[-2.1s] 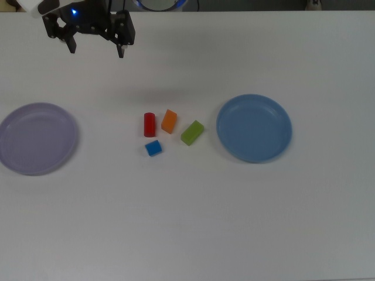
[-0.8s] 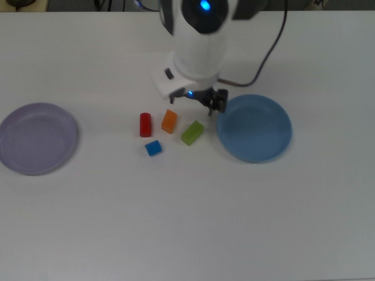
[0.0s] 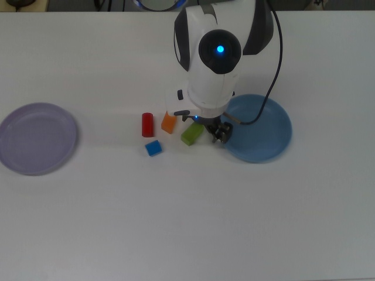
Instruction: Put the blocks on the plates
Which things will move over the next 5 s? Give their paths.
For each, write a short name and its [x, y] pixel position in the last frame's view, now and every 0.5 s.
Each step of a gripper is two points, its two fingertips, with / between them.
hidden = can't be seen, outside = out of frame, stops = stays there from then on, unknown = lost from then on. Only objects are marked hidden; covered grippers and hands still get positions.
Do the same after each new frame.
green rectangular block: [192, 133] [192, 133] [192, 133] [193, 135] [206, 135] [243, 129] [253, 136] [245, 142] stops
gripper: [187, 120]/[215, 139] [184, 123]/[209, 142] [182, 131]/[199, 145] [186, 137]/[195, 144] [194, 138]/[205, 145] [240, 129]/[251, 133] [245, 137]/[262, 140] [218, 123]/[250, 134] [178, 119]/[207, 135] [165, 118]/[194, 132] [162, 117]/[188, 130]

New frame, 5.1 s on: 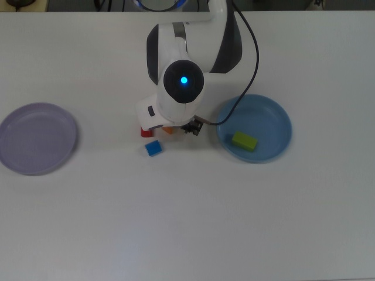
orange block: [169, 121] [173, 124] [191, 123] [234, 120] [250, 122] [250, 127] stops
small blue block: [154, 148] [154, 148] [154, 148] [154, 148] [154, 148] [154, 148] [154, 148] [154, 148] [154, 148] [153, 149] [145, 149]
gripper: [160, 117]/[187, 130] [168, 120]/[181, 126] [182, 122]/[193, 125] [228, 118]/[240, 118] [240, 126]/[250, 121] [239, 130]/[261, 119] [187, 138]/[220, 130] [132, 145]/[166, 136] [136, 152]/[167, 143] [137, 148]/[163, 140] [144, 147]/[158, 143]

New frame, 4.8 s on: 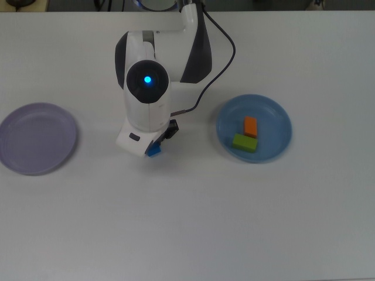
small blue block: [153, 149] [135, 148] [75, 143] [39, 152] [33, 150] stops
red cylinder block: hidden [147, 125] [147, 125] [147, 125] [147, 125] [147, 125] [148, 125] [150, 125] [148, 124] [159, 114] [71, 119]
gripper: [143, 147]/[158, 143] [127, 146]/[141, 143] [63, 136]/[79, 135] [33, 146]/[48, 146] [21, 145]/[50, 144] [54, 117]/[89, 117] [137, 124]/[170, 126] [141, 129]/[158, 130] [143, 129]/[155, 129] [151, 117]/[164, 117] [51, 114]/[64, 115]

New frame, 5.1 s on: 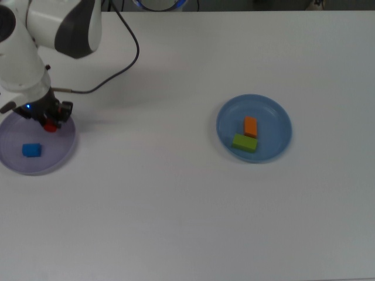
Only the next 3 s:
red cylinder block: [52, 121] [50, 136] stops
gripper: [46, 123]/[59, 124] [43, 139]/[57, 140] [44, 141]/[78, 146] [95, 97]/[134, 105] [98, 16]/[143, 26] [100, 8]/[145, 16] [87, 26]/[131, 29]

